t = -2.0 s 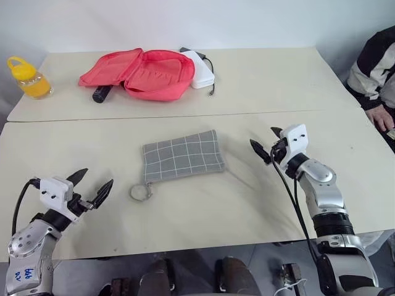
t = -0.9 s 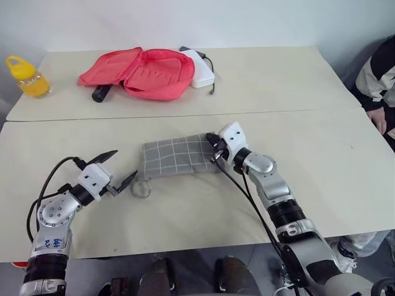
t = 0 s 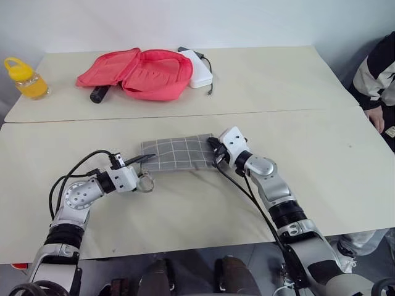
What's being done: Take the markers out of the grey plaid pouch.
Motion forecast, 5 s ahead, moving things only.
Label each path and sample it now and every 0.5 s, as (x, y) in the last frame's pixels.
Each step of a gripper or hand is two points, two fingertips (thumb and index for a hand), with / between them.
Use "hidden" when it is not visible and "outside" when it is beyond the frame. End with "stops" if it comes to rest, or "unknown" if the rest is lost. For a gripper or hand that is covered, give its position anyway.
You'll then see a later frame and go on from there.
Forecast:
grey plaid pouch: (181, 153) (183, 149) (201, 137) (199, 140) (195, 142) (194, 144) (191, 142) (195, 144) (200, 146) (206, 150) (213, 155)
left gripper: (156, 155)/(147, 168) (155, 154)/(150, 164) (180, 144)/(177, 151) (177, 148)/(174, 156) (172, 152)/(169, 160) (168, 154)/(165, 162) (167, 152)/(165, 161) (171, 152)/(170, 161) (175, 153)/(176, 161) (179, 155)/(182, 162) (189, 161)/(191, 166)
right gripper: (207, 141)/(209, 138) (206, 129)/(215, 120) (182, 181)/(191, 166) (204, 164)/(210, 155) (235, 149)/(236, 146) (239, 150)/(243, 146) (230, 147)/(238, 126) (218, 150)/(225, 134) (205, 154)/(211, 143) (197, 157)/(202, 149) (203, 161)/(209, 148)
human hand: (368, 121)/(379, 133) (373, 124)/(383, 135) (381, 130)/(392, 141) (379, 127)/(389, 138) (376, 126)/(387, 137) stops

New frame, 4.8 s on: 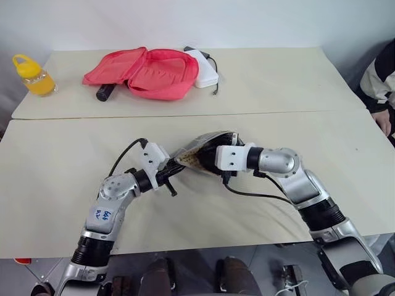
grey plaid pouch: (209, 152) (219, 159) (224, 162) (223, 159) (223, 159) (221, 164) (220, 166) (222, 168) (223, 168) (223, 165) (223, 160)
left gripper: (183, 158)/(186, 163) (196, 166)/(199, 171) (204, 171)/(207, 175) (204, 170)/(207, 174) (203, 170)/(206, 174) (200, 169)/(203, 173) (199, 168)/(201, 171) (201, 169)/(203, 173) (201, 169)/(204, 173) (202, 167)/(204, 171) (202, 165)/(204, 167)
right gripper: (199, 158)/(207, 145) (208, 165)/(213, 154) (212, 168)/(217, 156) (211, 166)/(219, 151) (211, 166)/(220, 151) (209, 170)/(214, 158) (207, 171)/(210, 161) (208, 173)/(211, 160) (208, 174)/(212, 158) (210, 168)/(213, 157) (213, 158)/(216, 151)

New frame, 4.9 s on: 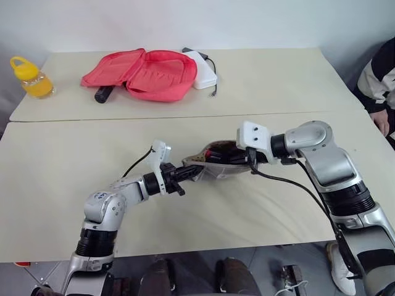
grey plaid pouch: (223, 160) (223, 160) (223, 159) (223, 159) (225, 159) (224, 158) (225, 156) (234, 169) (233, 176) (229, 180) (225, 180)
black marker with red ends: (226, 157) (244, 148) (262, 139) (271, 138) (271, 138) hidden (272, 135) (273, 136) (272, 136) stops
left gripper: (202, 165)/(204, 167) (201, 164)/(203, 167) (200, 164)/(202, 167) (199, 164)/(202, 166) (200, 164)/(203, 166) (200, 163)/(203, 166) (203, 163)/(205, 166) (208, 173)/(211, 177) (207, 178)/(210, 182) (205, 181)/(207, 184) (202, 179)/(205, 182)
right gripper: (209, 160)/(212, 152) (231, 151)/(234, 144) (254, 142)/(256, 135) (265, 143)/(267, 134) (249, 139)/(251, 125) (221, 140)/(224, 132) (216, 159)/(219, 151) (220, 168)/(223, 160) (218, 175)/(221, 167) (214, 182)/(217, 173) (210, 185)/(213, 175)

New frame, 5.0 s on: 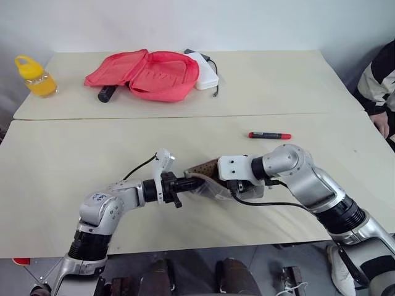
grey plaid pouch: (225, 180) (230, 180) (234, 181) (237, 177) (236, 171) (236, 166) (238, 165) (239, 167) stops
left gripper: (202, 179)/(205, 182) (205, 179)/(208, 182) (208, 180)/(211, 183) (211, 178)/(213, 181) (211, 175)/(214, 178) (212, 172)/(214, 175) (214, 170)/(216, 173) (217, 172)/(219, 175) stops
right gripper: (210, 185)/(213, 175) (214, 181)/(217, 174) (218, 178)/(220, 172) (222, 175)/(224, 165) (222, 173)/(223, 156) (232, 170)/(231, 148) (237, 168)/(237, 151) (222, 174)/(225, 162) (218, 176)/(223, 163) stops

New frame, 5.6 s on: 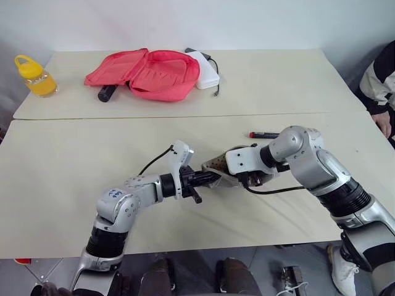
grey plaid pouch: (239, 167) (239, 163) (239, 160) (238, 161) (238, 163) (237, 164) (239, 158) (243, 156) (249, 158) (252, 160) (248, 161)
green highlighter: hidden hidden hidden hidden hidden hidden hidden hidden (233, 143) (220, 125) (223, 122)
left gripper: (218, 173)/(221, 176) (218, 169)/(221, 172) (218, 163)/(221, 166) (210, 158)/(217, 167) (205, 155)/(214, 168) (206, 158)/(212, 166) (212, 157)/(216, 162) (210, 155)/(214, 159) (210, 154)/(214, 158) (210, 153)/(214, 156) (209, 151)/(212, 154)
right gripper: (217, 175)/(221, 160) (219, 171)/(222, 158) (220, 169)/(224, 158) (220, 169)/(223, 160) (219, 170)/(222, 161) (219, 170)/(222, 161) (218, 160)/(221, 150) (228, 153)/(230, 145) (230, 147)/(230, 138) (218, 133)/(221, 120) (222, 130)/(226, 117)

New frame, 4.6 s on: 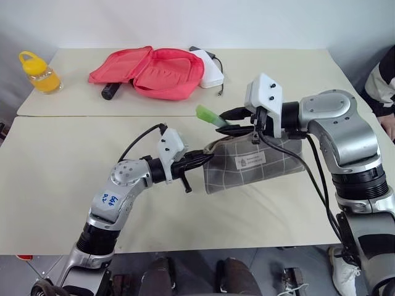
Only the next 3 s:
grey plaid pouch: (252, 160) (246, 161) (242, 163) (226, 160) (186, 149) (147, 139) (133, 144)
green highlighter: (217, 120) (225, 122) (221, 137) (217, 143) (218, 138) (218, 133) (217, 131)
left gripper: (210, 152)/(214, 155) (208, 150)/(212, 153) (208, 151)/(212, 154) (196, 152)/(200, 155) (162, 153)/(165, 156) (127, 154)/(131, 157) (130, 170)/(131, 178)
right gripper: (215, 130)/(219, 116) (223, 131)/(227, 118) (224, 136)/(230, 117) (225, 137)/(234, 114) (231, 143)/(241, 122) (238, 149)/(249, 130) (238, 152)/(250, 133)

